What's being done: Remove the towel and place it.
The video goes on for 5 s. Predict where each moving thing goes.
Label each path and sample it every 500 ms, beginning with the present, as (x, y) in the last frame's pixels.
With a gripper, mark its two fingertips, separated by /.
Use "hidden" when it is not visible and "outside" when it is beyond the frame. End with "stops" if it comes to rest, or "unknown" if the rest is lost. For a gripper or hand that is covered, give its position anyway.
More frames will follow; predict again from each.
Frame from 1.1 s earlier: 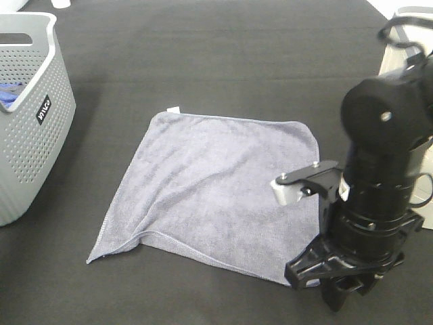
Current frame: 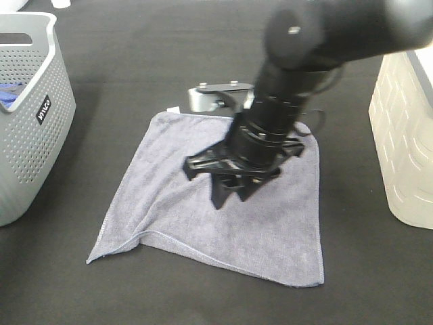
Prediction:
black robot gripper: (218, 209)/(244, 200) (157, 230)/(184, 217) (158, 240)/(183, 227) (157, 287)/(183, 268) (157, 304)/(182, 281) (159, 265)/(189, 240) (199, 170)/(248, 147) (290, 72)/(344, 69) outside outside outside

